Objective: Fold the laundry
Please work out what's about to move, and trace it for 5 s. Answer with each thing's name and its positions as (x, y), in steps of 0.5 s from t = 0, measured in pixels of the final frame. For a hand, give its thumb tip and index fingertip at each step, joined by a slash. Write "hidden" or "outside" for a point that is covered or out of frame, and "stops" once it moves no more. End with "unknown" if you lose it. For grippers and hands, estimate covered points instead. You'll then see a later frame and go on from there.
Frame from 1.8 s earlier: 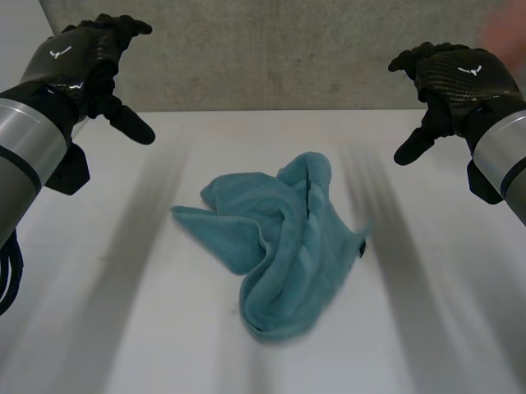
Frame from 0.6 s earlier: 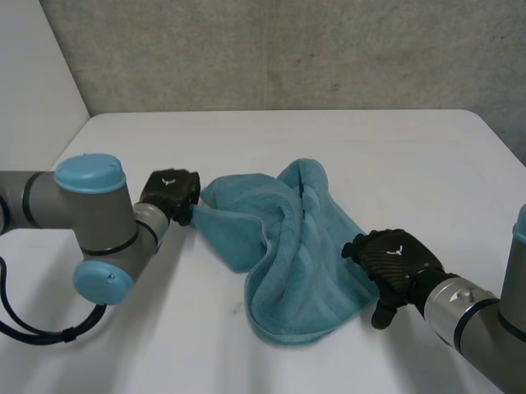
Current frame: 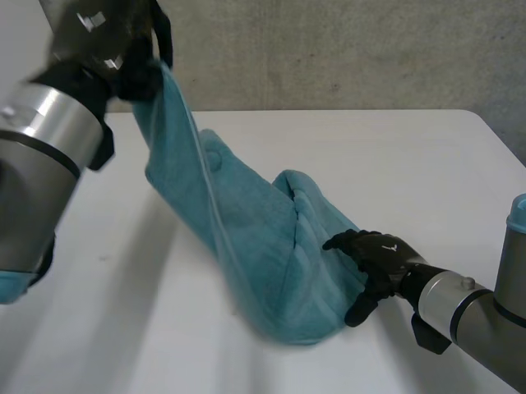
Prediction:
teal towel: (255, 226) (210, 183) (280, 202) (280, 111) (269, 160) (278, 199) (270, 212) (261, 214) stops
left robot hand: (152, 84)/(168, 62) (102, 36)/(118, 13) (105, 130)/(118, 112) (93, 35)/(106, 28) (107, 131)/(119, 116) (103, 167)/(113, 147) (81, 165)/(90, 144) (71, 162)/(80, 141) stops
right robot hand: (352, 321)/(325, 246) (347, 284)/(331, 244) (430, 196)/(414, 167) (460, 35)/(441, 30) (404, 164)/(382, 141) (403, 250)/(387, 208) (412, 292)/(392, 241) (412, 301)/(392, 257) (412, 279)/(402, 254) (412, 286)/(398, 258) (412, 269)/(403, 250)

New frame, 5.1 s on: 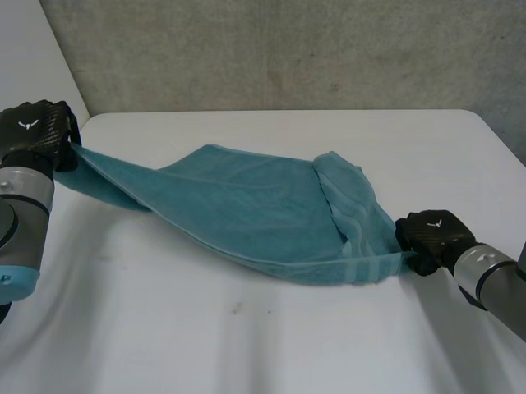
teal towel: (261, 213) (238, 168) (275, 245) (275, 29) (273, 185) (278, 238) (288, 233) (288, 221) (285, 222) (293, 223) (316, 226)
left robot hand: (71, 165)/(79, 145) (30, 92)/(44, 71) (92, 164)/(106, 151) outside (114, 208)/(124, 189) (57, 240)/(76, 222) (116, 186)/(129, 168) (137, 184)/(153, 149) (140, 197)/(155, 134) (140, 209)/(154, 129) (136, 219)/(148, 141)
right robot hand: (413, 264)/(405, 247) (514, 133)/(524, 94) (482, 181)/(468, 167) outside (427, 214)/(419, 193) (524, 259)/(523, 237) (474, 225)/(459, 204) (450, 207)/(435, 148) (464, 245)/(448, 195) (487, 263)/(474, 223) (519, 249)/(517, 220)

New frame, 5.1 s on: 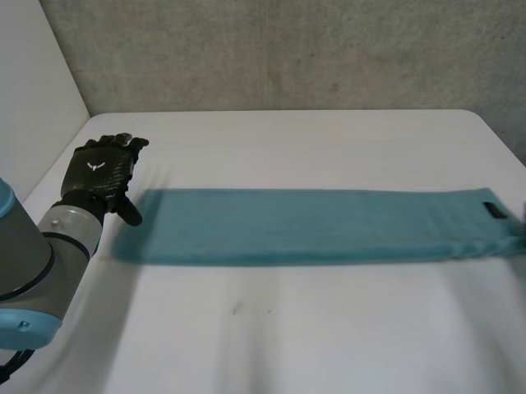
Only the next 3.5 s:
teal towel: (321, 227) (291, 231) (266, 235) (261, 238) (286, 241) (273, 248) (261, 256) (265, 255)
left robot hand: (136, 221)/(146, 143) (134, 219)/(144, 141) (136, 218)/(146, 140) (157, 219)/(171, 140) (183, 224)/(201, 144) (191, 218)/(210, 133) (190, 211)/(203, 124) (234, 284)/(242, 214)
right robot hand: (524, 246)/(524, 220) (346, 229)/(329, 193) (215, 219)/(185, 171) (280, 238)/(254, 171) (366, 231)/(349, 191) (334, 195)/(316, 166) (262, 248)/(229, 176) (288, 271)/(275, 215)

